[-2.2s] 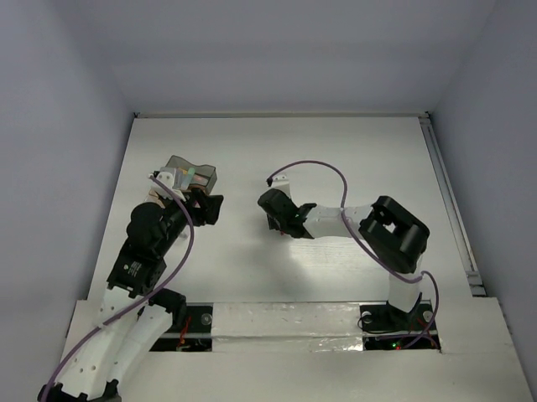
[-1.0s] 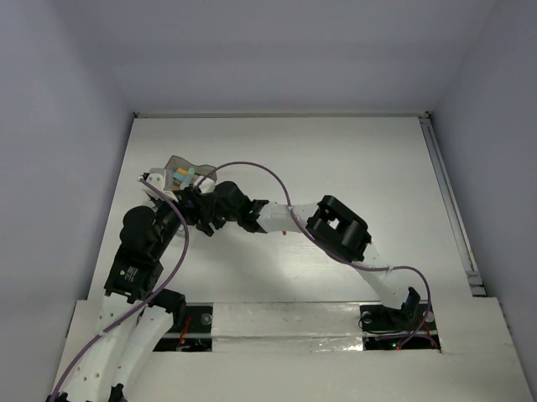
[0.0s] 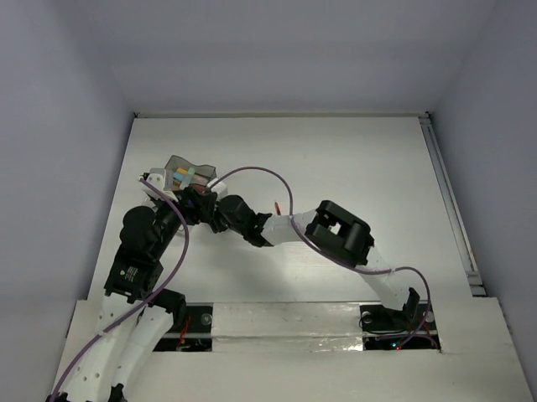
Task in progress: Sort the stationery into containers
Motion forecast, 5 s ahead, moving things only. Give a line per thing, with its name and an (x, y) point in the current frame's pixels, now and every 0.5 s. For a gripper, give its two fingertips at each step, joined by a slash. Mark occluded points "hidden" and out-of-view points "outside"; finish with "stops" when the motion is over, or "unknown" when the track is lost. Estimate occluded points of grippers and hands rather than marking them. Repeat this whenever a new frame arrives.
red pen: (280, 218) (280, 218) (280, 218) (280, 218) (280, 218) (278, 211) (274, 200) (261, 188) (252, 193) (247, 192) (243, 189)
robot's left gripper: (191, 190)/(215, 192) (192, 190)/(216, 193) (192, 190)/(216, 193) (192, 190)/(218, 193) (194, 190)/(220, 194) (197, 191)/(220, 195) (224, 202)/(238, 206) (254, 209)/(263, 213) (259, 204)/(264, 206) (260, 205)/(262, 205) (255, 208)/(257, 208)
robot's right gripper: (208, 216)/(215, 210) (274, 180)/(284, 178) (306, 200)/(320, 199) (292, 200)/(305, 197) (273, 212)/(282, 208) (277, 211)/(279, 210) (276, 202)/(276, 202) (251, 181)/(251, 181) (246, 188)/(246, 188) (252, 187)/(252, 187) (292, 184)/(292, 184)

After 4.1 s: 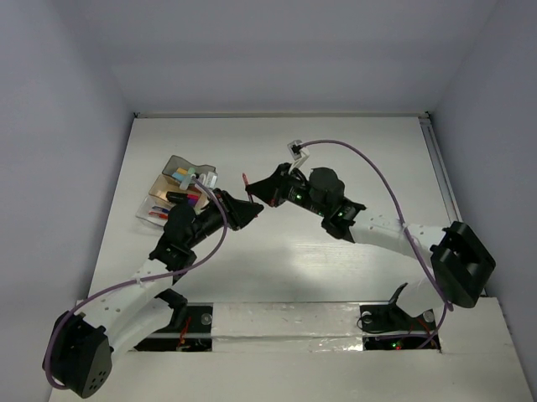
red pen: (250, 194) (246, 192) (242, 189) (238, 186) (234, 184) (231, 183) (231, 184) (232, 184) (243, 192) (251, 197) (253, 199)
clear pen cap: hidden hidden hidden (306, 202) (306, 201) (304, 200) (296, 200) (284, 187) (281, 173) (273, 168) (260, 166)
robot's left gripper: (259, 203)/(262, 204) (260, 206)/(261, 207) (254, 202)/(255, 203) (244, 195)/(246, 197) (239, 196)/(241, 198) (237, 196)/(239, 197) (237, 196)/(239, 197) (236, 195)/(238, 196) (249, 204)/(251, 206) (257, 211)/(258, 212) (257, 212)/(259, 214)
robot's right gripper: (246, 187)/(246, 187) (253, 190)/(258, 187) (303, 185)/(303, 185) (313, 200)/(324, 192) (309, 204)/(316, 193) (305, 199)/(305, 199) (295, 199)/(295, 199) (281, 185)/(281, 185) (282, 165)/(282, 165) (271, 158)/(271, 158) (264, 155)/(264, 155)

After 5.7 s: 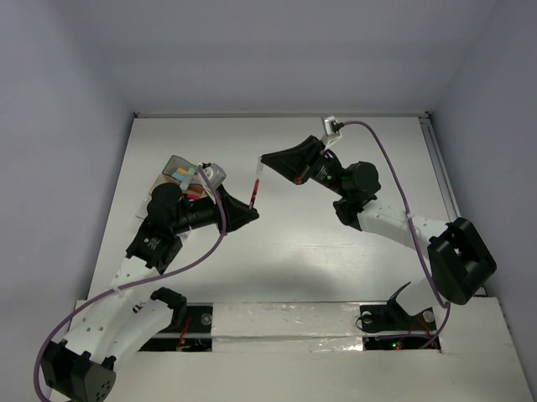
red pen: (253, 199) (253, 197) (250, 196) (250, 199) (249, 205) (251, 216) (249, 217) (244, 217) (230, 170) (230, 166) (246, 201)
clear pen cap: (259, 167) (257, 168) (254, 171) (254, 176) (251, 182) (254, 193) (253, 194) (247, 195) (219, 154) (215, 152) (236, 182)
robot's left gripper: (257, 211)/(258, 213) (257, 210)/(258, 211) (255, 209)/(256, 211) (254, 212)/(256, 213) (254, 215)/(256, 217) (255, 227)/(257, 228) (253, 227)/(255, 228) (246, 228)/(248, 229) (244, 182)/(246, 183) (245, 171)/(247, 172) (258, 211)/(259, 213)
robot's right gripper: (262, 155)/(262, 155) (260, 158)/(260, 158) (256, 164)/(256, 164) (253, 170)/(253, 170) (251, 175)/(251, 175) (254, 190)/(254, 190) (255, 190)/(255, 190) (250, 193)/(250, 193) (251, 251)/(251, 251) (268, 253)/(268, 253) (272, 200)/(275, 188)

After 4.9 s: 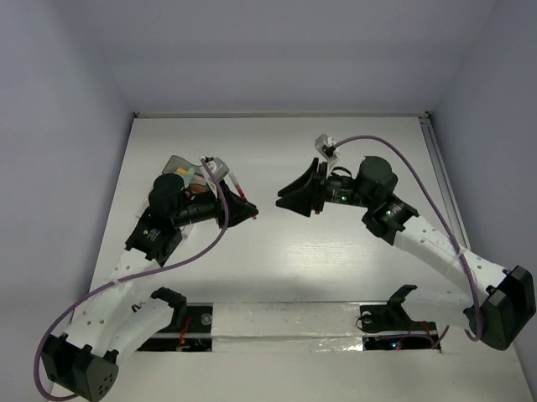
red pen: (245, 199) (252, 209) (201, 214) (171, 218) (172, 218) (172, 219) (171, 219) (166, 223) (164, 224) (168, 222) (169, 220)
clear pen cap: (234, 180) (243, 189) hidden hidden hidden hidden hidden (154, 226) hidden hidden hidden
robot's left gripper: (257, 208)/(258, 210) (263, 220)/(264, 221) (208, 192)/(211, 191) (172, 196)/(174, 195) (179, 213)/(180, 211) (178, 216)/(179, 213) (171, 221)/(183, 205) (146, 182)/(170, 164) (156, 227)/(173, 203) (151, 226)/(165, 201) (146, 223)/(160, 197)
robot's right gripper: (275, 203)/(277, 195) (257, 188)/(259, 176) (286, 205)/(296, 194) (292, 224)/(303, 216) (292, 224)/(303, 216) (292, 225)/(302, 217) (291, 226)/(302, 218) (295, 224)/(304, 216) (294, 227)/(303, 219) (291, 233)/(300, 225) (291, 233)/(299, 225)

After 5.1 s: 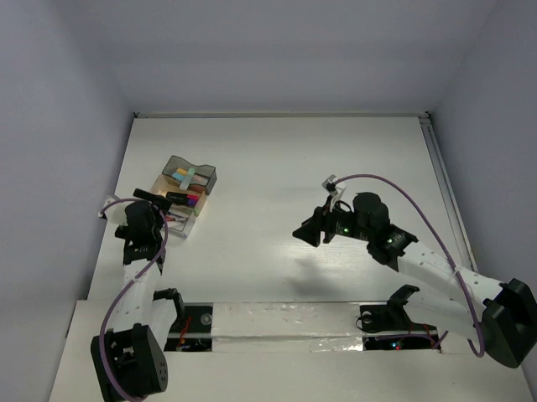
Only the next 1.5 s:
robot's left gripper: (146, 222)/(159, 196) (148, 213)/(163, 188) (164, 159)/(188, 147) (165, 150)/(195, 153)
robot's right gripper: (291, 233)/(299, 225) (292, 233)/(299, 225) (306, 222)/(320, 206) (344, 189)/(367, 180)

